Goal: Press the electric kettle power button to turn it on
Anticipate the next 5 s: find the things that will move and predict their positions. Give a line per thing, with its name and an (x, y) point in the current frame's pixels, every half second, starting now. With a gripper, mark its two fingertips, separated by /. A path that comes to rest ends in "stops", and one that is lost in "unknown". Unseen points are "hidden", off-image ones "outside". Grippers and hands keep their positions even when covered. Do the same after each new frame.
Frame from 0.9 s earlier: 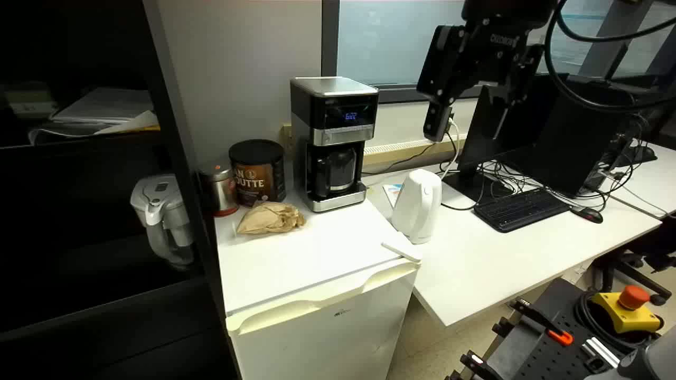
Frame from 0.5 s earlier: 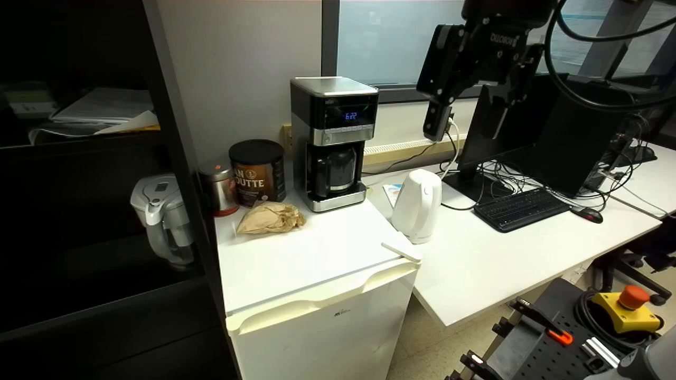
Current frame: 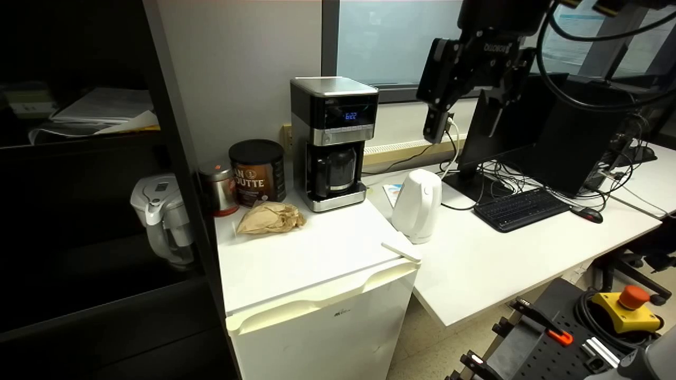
gripper: (481, 134)/(433, 141) (455, 139)/(414, 153) (435, 146)/(399, 162) (435, 161)/(414, 170) (431, 176)/(430, 176) (435, 183)/(434, 183) (437, 186)/(437, 186) (437, 186)/(437, 186) (437, 188)/(437, 188) (432, 187)/(432, 187) (429, 185)/(429, 185)

